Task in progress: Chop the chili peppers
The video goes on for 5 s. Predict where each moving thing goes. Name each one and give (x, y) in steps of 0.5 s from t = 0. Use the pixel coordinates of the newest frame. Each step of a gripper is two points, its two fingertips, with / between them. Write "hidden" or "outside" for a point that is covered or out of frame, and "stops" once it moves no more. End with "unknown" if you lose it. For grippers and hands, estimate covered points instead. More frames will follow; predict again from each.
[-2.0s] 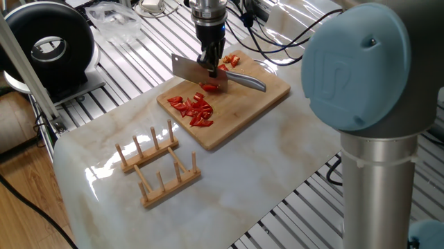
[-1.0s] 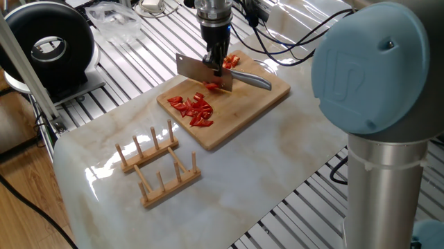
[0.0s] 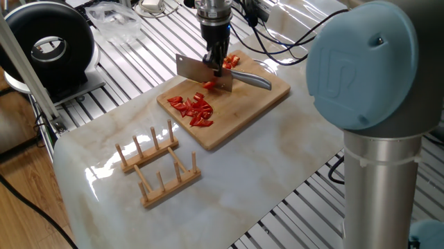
steel cleaver: (218, 74) (220, 74) (224, 75) (227, 74) (225, 76) (226, 75) (226, 76) (225, 80) (224, 81) (224, 79) (223, 77)
red chili slice: (210, 85) (209, 86) (208, 90) (207, 91) (207, 91) (207, 91) (207, 91) (207, 92) (205, 94) (203, 95) (202, 96)
gripper: (219, 76)/(219, 76) (223, 75)/(223, 75) (225, 77)/(225, 76) (227, 75)/(227, 75) (226, 78)/(226, 77) (226, 77)/(226, 77) (227, 77)/(227, 77) (226, 82)/(227, 82) (222, 85)/(222, 85) (220, 85)/(220, 85) (224, 78)/(224, 78)

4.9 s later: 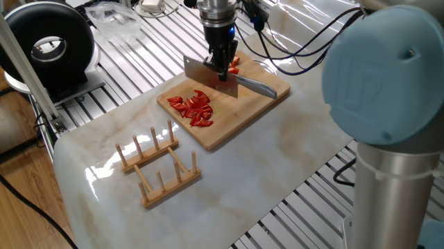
steel cleaver: (223, 78) (221, 73) (219, 68) (217, 64) (217, 67) stops
gripper: (224, 80)/(224, 80) (222, 71)/(223, 71) (220, 65)/(221, 65) (215, 64)/(215, 64) (216, 67)/(216, 67) (216, 68)/(217, 68) (216, 70)/(216, 70) (215, 72)/(215, 72) stops

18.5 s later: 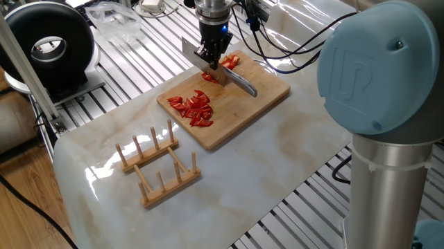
steel cleaver: (214, 68) (206, 84) (205, 90) (211, 86) (215, 82) (216, 80) (215, 80) (215, 80) (216, 80) (218, 80) (219, 77)
red chili pepper: (216, 72) (201, 88) (196, 91) (197, 88) stops
red chili slice: (202, 96) (201, 102) stops
gripper: (209, 70)/(209, 69) (206, 84)/(206, 84) (207, 92)/(207, 92) (213, 88)/(214, 88) (217, 84)/(217, 83) (217, 82)/(217, 82) (214, 83)/(215, 82) (219, 82)/(219, 81) (217, 81)/(217, 81) (218, 82)/(218, 81) (221, 79)/(221, 78)

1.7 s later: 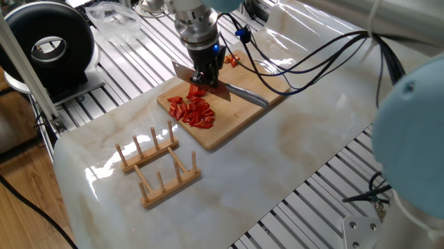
steel cleaver: (214, 84) (216, 81) (216, 80) (214, 80) (216, 80) (217, 80) (218, 79) (220, 75) (215, 79) stops
gripper: (215, 86)/(215, 86) (217, 83)/(217, 82) (216, 82)/(216, 82) (216, 82)/(216, 82) (218, 82)/(219, 81) (216, 82)/(217, 81) (219, 81)/(220, 81) (221, 78)/(221, 77) (215, 79)/(215, 79) (210, 83)/(210, 82) (212, 82)/(212, 81)

